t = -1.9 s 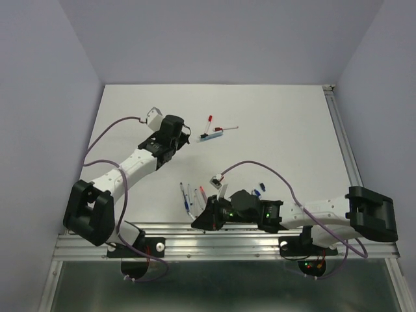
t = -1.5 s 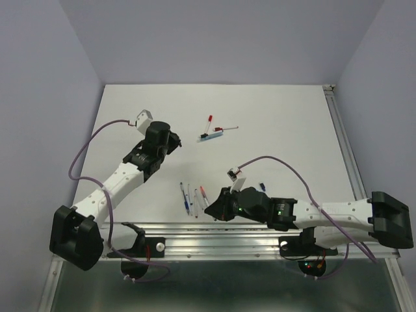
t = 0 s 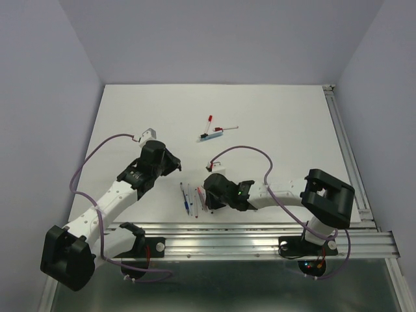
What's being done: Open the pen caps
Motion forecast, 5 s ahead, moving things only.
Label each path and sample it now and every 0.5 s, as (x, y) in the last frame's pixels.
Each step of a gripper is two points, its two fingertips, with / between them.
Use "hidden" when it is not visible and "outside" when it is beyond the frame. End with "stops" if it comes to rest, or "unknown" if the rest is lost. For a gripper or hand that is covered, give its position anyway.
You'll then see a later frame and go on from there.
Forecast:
black pen cap: (179, 168) (182, 168) (192, 170) (222, 192) (235, 196) (239, 201) stops
robot's left gripper: (177, 161)/(178, 160) (179, 162)/(180, 161) (190, 163)/(191, 162) (224, 186)/(225, 186) (237, 191)/(238, 191) (236, 191)/(246, 191) (219, 165)/(238, 168) (206, 120)/(222, 130) (210, 128)/(220, 136) (212, 128)/(220, 134) (205, 110)/(213, 113)
robot's right gripper: (206, 202)/(210, 201) (206, 202)/(211, 201) (208, 186)/(230, 187) (245, 181)/(265, 192) (253, 181)/(271, 193) (253, 182)/(271, 193) (253, 183)/(273, 193) (249, 187)/(270, 192) stops

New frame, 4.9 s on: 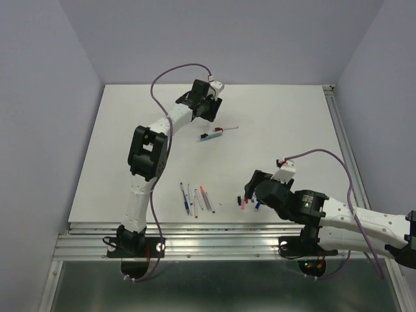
white marker body with red tip: (208, 126) (208, 126) (203, 125) (199, 123) (188, 108) (195, 153) (195, 177) (201, 183) (195, 199) (198, 211) (223, 207)
small red pen cap: (210, 118) (210, 118) (207, 118) (201, 116) hidden (197, 153) (193, 164) (199, 172) hidden hidden (185, 154)
robot's left gripper: (207, 113)/(215, 118) (204, 114)/(213, 117) (207, 116)/(210, 117) (205, 116)/(206, 116) (187, 89)/(188, 89) (197, 139)/(198, 139) (191, 159)/(192, 158) (196, 166)/(197, 165) (198, 161)/(200, 161) (179, 134)/(180, 133) (178, 142)/(180, 142)
robot's right gripper: (246, 186)/(267, 190) (247, 185)/(268, 190) (247, 186)/(268, 190) (246, 186)/(268, 190) (242, 186)/(264, 190) (216, 199)/(234, 195) (197, 198)/(211, 190) (193, 184)/(200, 182) (197, 181)/(198, 181) (190, 219)/(191, 219) (217, 206)/(218, 206)

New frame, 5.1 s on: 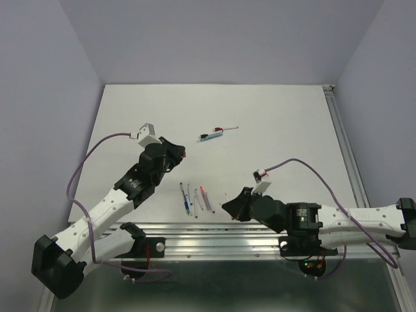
white marker body with red tip: (229, 206) (236, 204) (220, 197) (215, 204) (213, 209) stops
small red pen cap: (185, 154) (188, 170) (187, 172) (186, 172) (186, 172) (205, 183) (219, 190) (226, 193) (234, 196) stops
robot's left gripper: (182, 148)/(183, 147) (187, 164)/(188, 163) (185, 166)/(186, 165) (184, 166)/(185, 166) (184, 167)/(186, 166) (202, 172)/(203, 171) (225, 186)/(226, 186) (236, 190)/(237, 190) (236, 192)/(239, 193) (232, 191)/(242, 191) (232, 188)/(244, 188)
robot's right gripper: (223, 205)/(224, 205) (232, 202)/(233, 202) (217, 197)/(218, 197) (212, 205)/(215, 205) (210, 202)/(215, 201) (231, 177)/(249, 183) (246, 183)/(265, 193) (255, 183)/(272, 194) stops

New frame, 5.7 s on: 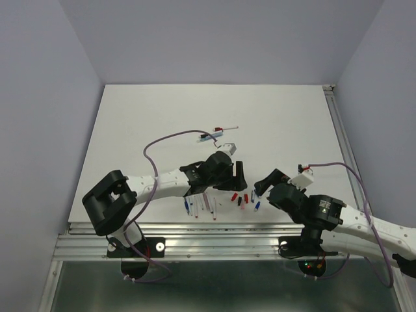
thin white marker body with red tip: (228, 128) (228, 128) (228, 128) (228, 128) (228, 128) (228, 128) (227, 127) (222, 120) (216, 126) (213, 158) (211, 168)
red cap with eraser: (218, 129) (218, 129) (218, 129) (218, 129) (218, 129) (218, 129) (218, 130) (217, 127) (214, 135) (214, 169) (214, 179)
light blue pen: (211, 137) hidden (211, 137) (211, 137) (211, 137) (211, 137) (210, 144) (205, 156) (200, 159) (197, 160) (196, 161)
white marker with black cap: (211, 134) hidden (211, 134) (211, 134) (211, 134) (211, 134) (214, 139) (218, 148) stops
robot's left gripper: (231, 184)/(246, 186) (210, 134)/(229, 138) (227, 108)/(241, 119) (225, 117)/(236, 128) (223, 120)/(235, 129) (225, 122)/(231, 127) (229, 125)/(229, 125) (224, 119)/(224, 119) (218, 95)/(218, 95) (210, 148)/(210, 148) (208, 161)/(208, 161)
robot's right gripper: (256, 183)/(274, 194) (254, 184)/(273, 193) (255, 183)/(274, 191) (252, 184)/(271, 192) (251, 185)/(269, 193) (251, 185)/(269, 192) (251, 185)/(269, 193) (250, 185)/(268, 192) (245, 185)/(262, 191) (220, 188)/(236, 187) (204, 192)/(217, 190)

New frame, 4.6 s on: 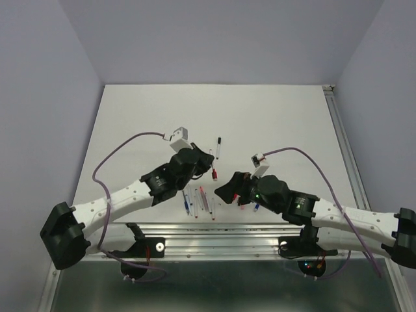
thin white marker body with red tip: (213, 164) (211, 168) (210, 171) (201, 159) (181, 136) (178, 168) (177, 181) (177, 184) stops
red cap with eraser: (214, 176) (214, 180) (214, 182) (213, 197) (217, 219) hidden hidden hidden hidden hidden hidden
robot's left gripper: (211, 155)/(211, 155) (208, 163)/(208, 163) (208, 165)/(208, 165) (209, 163)/(209, 163) (177, 129)/(177, 129) (177, 168)/(177, 168) (175, 180)/(175, 180) (176, 182)/(176, 182) (174, 183)/(181, 180) (175, 174)/(187, 168) (185, 163)/(197, 157)
robot's right gripper: (215, 190)/(231, 188) (202, 190)/(215, 187) (207, 185)/(209, 185) (208, 191)/(210, 190) (209, 226)/(211, 226) (252, 210)/(255, 211) (267, 212)/(269, 212) (264, 202)/(267, 203) (262, 202)/(265, 202) (258, 202)/(266, 204) (251, 196)/(272, 203)

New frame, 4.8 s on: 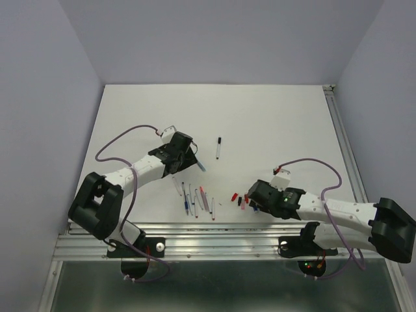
light blue pen: (197, 161) (197, 161) (196, 162) (194, 165) (196, 170) (205, 179) (208, 181) (204, 200) (211, 205) (234, 196) (239, 192)
robot's left gripper: (181, 166)/(193, 160) (188, 158)/(198, 154) (189, 155)/(192, 153) (191, 154)/(192, 153) (191, 162)/(193, 161) (202, 171)/(203, 170) (205, 172)/(206, 171) (208, 168)/(210, 167) (190, 134)/(191, 133) (193, 165)/(195, 164) (190, 174)/(192, 173)
robot's right gripper: (254, 200)/(271, 205) (251, 192)/(271, 199) (253, 193)/(272, 200) (251, 194)/(271, 199) (225, 199)/(243, 197) (203, 191)/(217, 187) (207, 191)/(209, 190) (208, 194)/(210, 194) (207, 214)/(209, 214) (235, 205)/(237, 205) (233, 202)/(235, 202)

